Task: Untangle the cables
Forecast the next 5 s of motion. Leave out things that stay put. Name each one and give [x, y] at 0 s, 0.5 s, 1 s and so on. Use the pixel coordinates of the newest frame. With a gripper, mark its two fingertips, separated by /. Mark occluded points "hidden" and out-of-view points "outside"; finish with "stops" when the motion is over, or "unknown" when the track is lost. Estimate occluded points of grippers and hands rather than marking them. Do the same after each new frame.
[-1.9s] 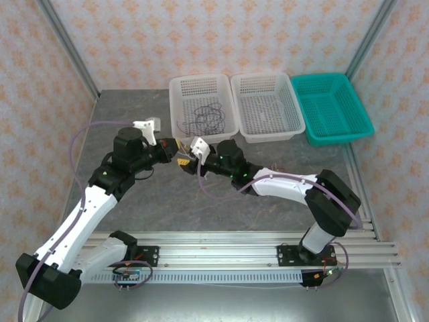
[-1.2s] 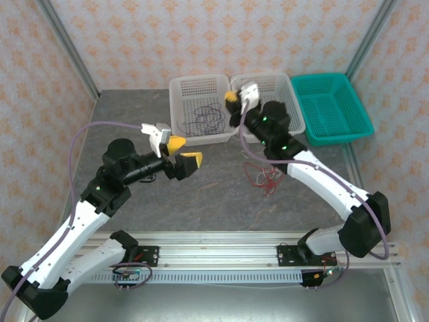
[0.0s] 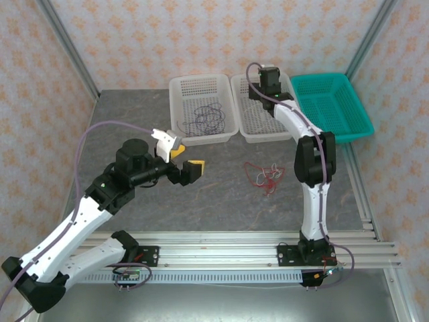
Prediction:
white cable: [269, 175] [269, 175] [269, 175] [258, 179] [239, 187] [220, 194] [220, 195] [219, 193] [218, 190] stops
red cable: [263, 176] [263, 176] [263, 176] [251, 182] [232, 190] [213, 199] stops
red cable: [266, 179] [266, 179] [266, 179] [255, 184] [236, 192] [217, 201] stops
robot's left gripper: [185, 148]/[204, 162] [204, 153]/[224, 161] [226, 157]/[247, 161] [214, 156]/[236, 161] [197, 156]/[220, 157] [202, 173]/[213, 175] [209, 181]/[217, 184] [215, 179]/[217, 180] [214, 174]/[216, 174] [203, 180]/[210, 178] [212, 186]/[212, 186]
robot's right gripper: [254, 88]/[271, 87] [278, 109]/[294, 112] [270, 172]/[285, 179] [258, 179]/[258, 179] [222, 193]/[231, 190] [233, 171]/[243, 169] [234, 171]/[245, 170] [235, 173]/[246, 171] stops

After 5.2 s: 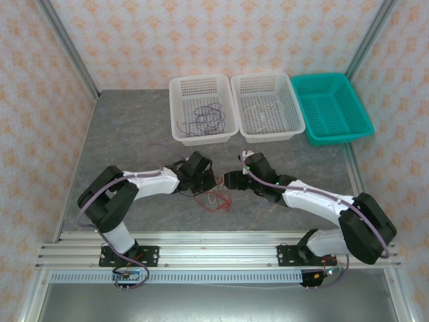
white cable: [217, 188] [199, 177] [181, 165] [185, 166] [183, 161] [182, 151] [173, 150] [160, 152] [154, 156] [151, 163] [151, 169]
red cable: [213, 199] [201, 190] [189, 182] [189, 181] [189, 181] [204, 183] [210, 179] [214, 173] [207, 173] [192, 177] [182, 180]
red cable: [217, 201] [204, 193] [192, 184] [192, 184] [192, 184] [207, 187] [218, 183] [226, 178] [219, 178] [202, 181] [190, 183]
robot's left gripper: [214, 184]/[214, 184] [209, 159]/[209, 159] [173, 141]/[173, 141] [184, 144]/[184, 144] [175, 135]/[175, 135] [156, 110]/[156, 110] [131, 117]/[131, 117] [93, 122]/[93, 122] [97, 121]/[97, 121] [122, 122]/[122, 122] [123, 124]/[123, 124]
robot's right gripper: [227, 177]/[240, 175] [232, 180]/[232, 180] [245, 175]/[249, 175] [190, 168]/[201, 157] [182, 154]/[183, 153] [196, 167]/[196, 167] [203, 169]/[203, 168] [226, 172]/[229, 171] [259, 164]/[259, 164] [191, 171]/[198, 161] [161, 179]/[166, 172]

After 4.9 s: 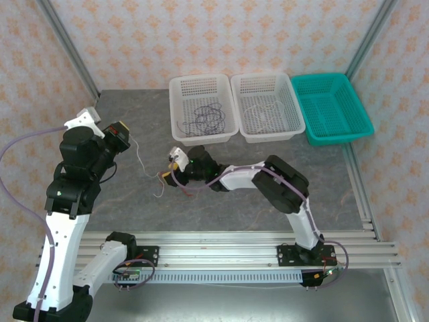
white cable: [149, 169] [158, 169] [146, 169] [130, 169] [149, 166] [180, 164] [194, 162] [213, 151] [240, 128] [261, 110] [261, 112]
red cable: [180, 180] [191, 180] [222, 177] [259, 174] [273, 173] stops
red cable: [188, 183] [197, 182] [230, 180] [268, 178] [283, 177] stops
robot's left gripper: [122, 124]/[122, 124] [118, 127]/[118, 127] [106, 140]/[106, 140] [103, 143]/[103, 143] [128, 138]/[128, 138] [159, 132]/[159, 132] [170, 127]/[170, 127] [158, 128]/[168, 124] [173, 135]/[191, 139] [192, 148]/[209, 157] [204, 151]/[223, 158]
robot's right gripper: [164, 176]/[169, 167] [173, 180]/[173, 180] [239, 160]/[239, 160] [281, 162]/[281, 162] [237, 158]/[252, 155] [190, 163]/[202, 143] [178, 164]/[179, 162] [193, 145]/[193, 145] [254, 54]/[254, 54] [252, 92]/[260, 95] [260, 90]/[274, 96]

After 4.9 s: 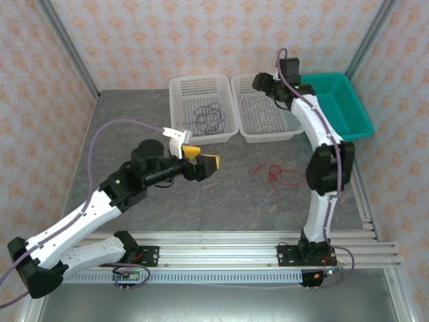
red cable: [273, 173] [273, 173] [273, 173] [273, 173] [273, 173] [263, 158] [240, 150] [205, 147] [168, 148] [190, 164] [200, 162]
red cable: [283, 177] [283, 177] [283, 177] [283, 177] [283, 177] [287, 173] [293, 169] [299, 171] [306, 176] stops
robot's left gripper: [201, 150]/[219, 157] [226, 160]/[247, 162] [241, 175]/[252, 169] [252, 173]/[256, 168] [249, 169]/[249, 169] [242, 152]/[242, 152] [196, 128]/[196, 128] [172, 131]/[172, 131] [146, 130]/[146, 130] [159, 134]/[159, 134] [180, 134]/[180, 134]
robot's right gripper: [257, 83]/[270, 89] [276, 148]/[290, 154] [270, 165]/[283, 172] [270, 164]/[283, 171] [263, 168]/[277, 171] [267, 173]/[270, 173] [277, 172]/[277, 172] [285, 174]/[285, 174] [294, 175]/[294, 175] [279, 154]/[289, 161] [216, 162]/[228, 150]

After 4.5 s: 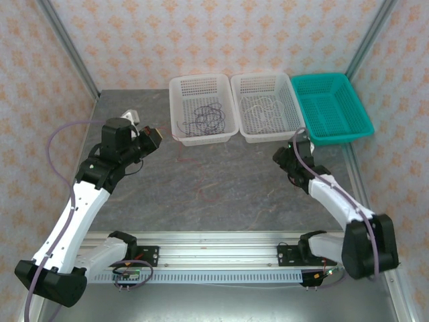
red cable: [190, 164] [200, 162] [210, 159] [220, 153] [273, 109] [314, 95] [316, 107] [313, 112] stops
red cable: [307, 177] [307, 177] [307, 177] [307, 177] [307, 177] [307, 177] [307, 177] [307, 177] [307, 177] [297, 176] [269, 183]
robot's left gripper: [158, 134]/[158, 134] [179, 134]/[179, 134] [197, 138]/[197, 138] [194, 137]/[194, 137] [183, 138]/[198, 140] [181, 144]/[197, 149] [181, 146]/[197, 151] [185, 145]/[201, 150] [200, 149]/[216, 154] [198, 146]/[217, 152] [188, 150]/[211, 151]
robot's right gripper: [279, 155]/[289, 162] [217, 161]/[230, 150] [207, 170]/[216, 156] [215, 153]/[215, 153] [267, 105]/[267, 105] [328, 87]/[328, 87] [322, 98]/[331, 102] [315, 108]/[332, 119] [295, 153]/[307, 163] [287, 175]/[287, 175] [230, 187]/[234, 188]

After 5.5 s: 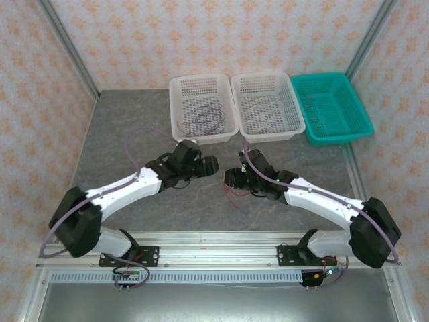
red cable: [237, 191] [237, 191] [238, 183] [236, 178] [242, 176] [244, 174] [232, 175] [220, 175] [220, 173] [238, 167] [256, 161]
robot's left gripper: [197, 168]/[215, 164] [220, 179]/[234, 176] [229, 180]/[232, 180] [231, 180]/[231, 180] [227, 177]/[227, 177] [196, 175]/[196, 175] [187, 177]/[187, 177] [195, 180]/[195, 180] [196, 178]/[196, 178] [173, 181]/[173, 181] [205, 175]/[212, 176]
robot's right gripper: [227, 177]/[234, 177] [238, 186]/[245, 187] [237, 187]/[245, 189] [235, 195]/[243, 195] [248, 181]/[248, 181] [305, 163]/[305, 163] [270, 160]/[275, 162] [216, 173]/[227, 179] [219, 169]/[219, 169] [278, 156]/[278, 156] [276, 162]/[276, 162]

